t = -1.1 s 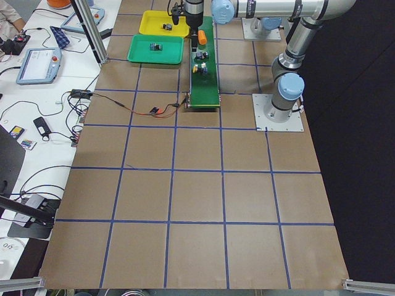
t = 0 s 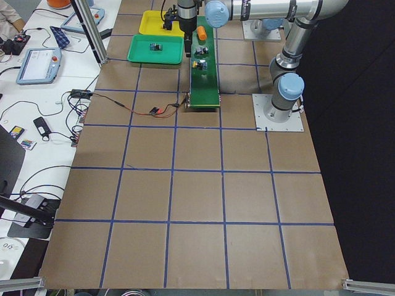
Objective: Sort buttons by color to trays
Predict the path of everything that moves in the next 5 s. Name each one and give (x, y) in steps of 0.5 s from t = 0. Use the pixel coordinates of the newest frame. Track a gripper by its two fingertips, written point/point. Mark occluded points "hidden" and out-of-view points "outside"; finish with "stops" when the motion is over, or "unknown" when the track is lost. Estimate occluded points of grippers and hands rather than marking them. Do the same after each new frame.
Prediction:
orange cylinder: (201, 33) (201, 31) (201, 30) hidden hidden hidden (201, 22) (201, 21) (201, 19) (201, 17) (201, 15)
green-capped push button: (201, 51) (201, 49) (201, 47) (201, 45) (194, 43) (179, 40) (164, 36) (159, 37) (159, 40) stops
yellow-capped push button: (199, 65) (199, 63) (199, 60) (199, 58) (199, 57) (199, 55) (199, 53) (199, 50) (199, 48) (199, 46) (199, 44)
robot's right gripper: (198, 16)/(201, 8) (197, 26)/(200, 18) (195, 42)/(198, 35) (199, 49)/(203, 41) (202, 48)/(204, 43) (187, 37)/(188, 33) (163, 36)/(165, 33) (161, 38)/(165, 31) (179, 29)/(183, 21) (197, 33)/(200, 25) (203, 43)/(205, 35)

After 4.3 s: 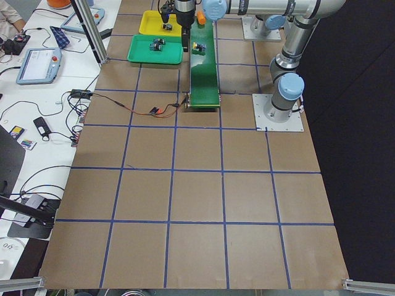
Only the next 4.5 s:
yellow-capped push button: (199, 47) (199, 45) (199, 43) hidden hidden hidden hidden (162, 20) stops
robot's right gripper: (191, 30)/(195, 22) (202, 38)/(204, 31) (201, 49)/(203, 41) (199, 46)/(200, 43) (178, 25)/(180, 22) (166, 15)/(167, 12) (164, 13)/(167, 8) outside outside outside

